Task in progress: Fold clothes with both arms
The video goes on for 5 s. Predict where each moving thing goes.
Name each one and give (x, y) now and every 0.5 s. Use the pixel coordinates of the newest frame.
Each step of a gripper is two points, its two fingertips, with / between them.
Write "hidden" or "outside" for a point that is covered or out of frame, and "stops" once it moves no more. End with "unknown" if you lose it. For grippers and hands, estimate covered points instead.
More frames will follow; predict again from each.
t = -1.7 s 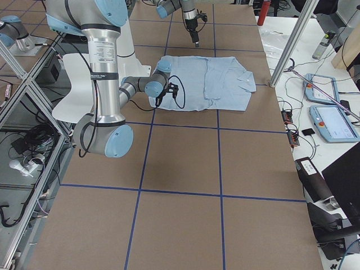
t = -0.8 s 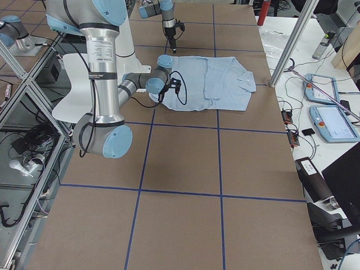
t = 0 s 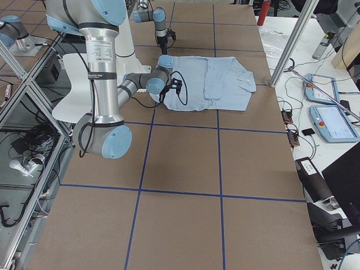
light blue shirt: (203, 83) (203, 83) (203, 83) (204, 83) (206, 83) (208, 83) (210, 82) (215, 81) (219, 80) (223, 80) (224, 81)
robot's left gripper: (164, 55)/(165, 60) (164, 56)/(165, 61) (164, 58)/(165, 60) (164, 58)/(165, 59) (165, 56)/(165, 56) (174, 52)/(174, 52) (183, 48)/(183, 48) (195, 45)/(195, 45) (210, 42)/(210, 42) (221, 44)/(221, 44) (226, 47)/(226, 47)
robot's right gripper: (162, 102)/(162, 102) (162, 103)/(162, 103) (163, 103)/(163, 103) (163, 103)/(163, 103) (166, 102)/(166, 102) (172, 100)/(172, 100) (180, 96)/(180, 96) (197, 90)/(197, 90) (216, 87)/(216, 87) (232, 84)/(232, 84) (239, 90)/(239, 90)

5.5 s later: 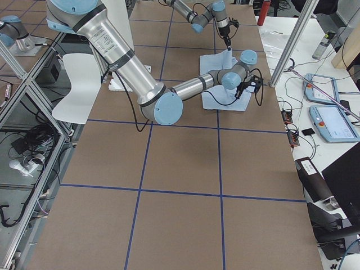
light blue shirt: (225, 82) (225, 83) (225, 83) (225, 83) (225, 83) (225, 83) (225, 83) (225, 83) (223, 85) (216, 91) (206, 96)
robot's right gripper: (238, 98)/(238, 98) (237, 100)/(237, 100) (238, 96)/(236, 101) (238, 92)/(233, 103) (222, 96)/(218, 107) (211, 100)/(208, 110) (210, 102)/(207, 112) (208, 107)/(208, 108) (206, 106)/(206, 106) (195, 109)/(195, 109) (174, 107)/(174, 107)

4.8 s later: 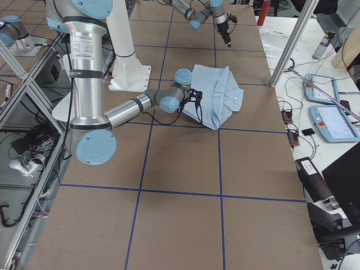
light blue shirt: (211, 95) (194, 97) (177, 99) (173, 100) stops
robot's left gripper: (226, 44)/(229, 47) (226, 44)/(229, 47) (226, 44)/(229, 47) (225, 43)/(228, 47) (224, 43)/(227, 46) (219, 44)/(223, 46) (207, 49)/(211, 51) (198, 57)/(202, 59) (196, 62)/(201, 65) (195, 65)/(199, 68) (194, 67)/(197, 70)
robot's right gripper: (182, 110)/(182, 110) (153, 99)/(153, 99) (134, 94)/(134, 94) (139, 84)/(138, 91) (156, 73)/(154, 87) (168, 72)/(166, 86) (176, 73)/(173, 88) (178, 74)/(175, 88) stops

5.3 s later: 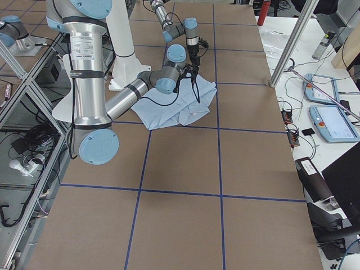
light blue shirt: (173, 100) (173, 100) (173, 100) (173, 100) (173, 100) (174, 99) (185, 93) (193, 89) (201, 86) stops
robot's left gripper: (194, 67)/(197, 71) (193, 68)/(197, 71) (191, 70)/(194, 73) (191, 70)/(194, 73) (192, 71)/(193, 72) (194, 68)/(194, 68) (206, 65)/(206, 65) (224, 65)/(225, 65) (234, 64)/(234, 64) (237, 65)/(237, 65) (238, 65)/(238, 65)

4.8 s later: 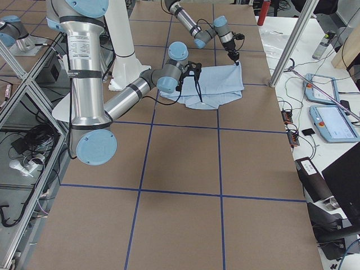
robot's left gripper: (237, 65)/(237, 65) (238, 65)/(238, 65) (237, 62)/(241, 63) (236, 56)/(241, 58) (226, 48)/(230, 49) (222, 44)/(226, 45) (220, 44)/(225, 46) (220, 45)/(224, 47) (219, 46)/(223, 48) stops
robot's right gripper: (183, 74)/(180, 89) (184, 75)/(181, 89) (185, 74)/(182, 89) (188, 72)/(185, 87) (188, 72)/(187, 85) (173, 78)/(176, 87) (167, 86)/(171, 93) (165, 87)/(170, 93) (166, 89)/(170, 96) (167, 91)/(171, 97) (169, 92)/(173, 98)

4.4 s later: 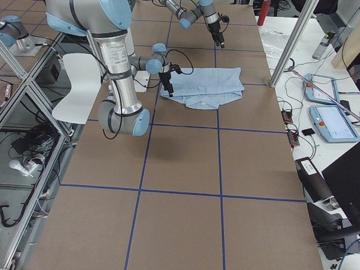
robot's left gripper: (218, 46)/(223, 48) (217, 48)/(222, 50) (218, 48)/(222, 50) (218, 48)/(222, 50) (218, 48)/(222, 50) (218, 48)/(222, 50) (218, 48)/(222, 50) (217, 49)/(221, 51) (204, 49)/(208, 51) (187, 52)/(191, 55) (171, 60)/(176, 64)
robot's right gripper: (166, 91)/(171, 97) (168, 92)/(173, 98) (172, 94)/(176, 100) (176, 99)/(180, 105) (181, 107)/(185, 113) (184, 113)/(188, 119) (188, 108)/(192, 115) (190, 93)/(194, 100) (188, 87)/(192, 96) (187, 85)/(190, 95) (185, 84)/(187, 95)

